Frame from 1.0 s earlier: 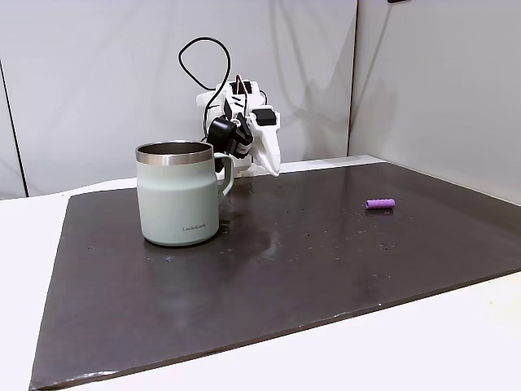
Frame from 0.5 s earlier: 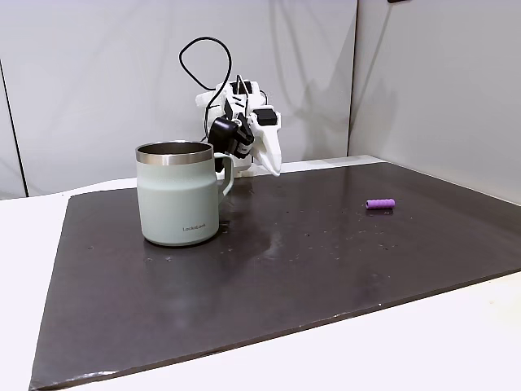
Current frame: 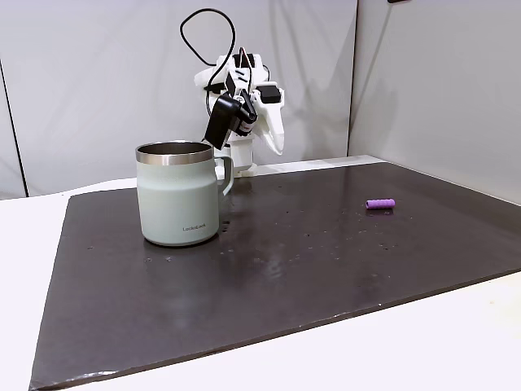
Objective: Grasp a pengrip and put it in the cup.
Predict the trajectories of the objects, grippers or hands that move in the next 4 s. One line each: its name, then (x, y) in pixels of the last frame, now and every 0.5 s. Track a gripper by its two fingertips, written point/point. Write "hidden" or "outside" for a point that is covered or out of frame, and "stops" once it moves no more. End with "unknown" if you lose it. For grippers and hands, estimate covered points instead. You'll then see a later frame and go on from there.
purple pen grip: (380, 204) (380, 204) (380, 204) (380, 204) (380, 204) (373, 200) (334, 146) (252, 110) (189, 107)
white robot gripper: (281, 154)/(278, 153) (313, 163)/(310, 162) (344, 172)/(342, 170) (373, 187)/(364, 182) (392, 204)/(375, 196) (373, 203)/(366, 198) (332, 149)/(328, 146) (249, 112)/(247, 110) (185, 108)/(186, 107)

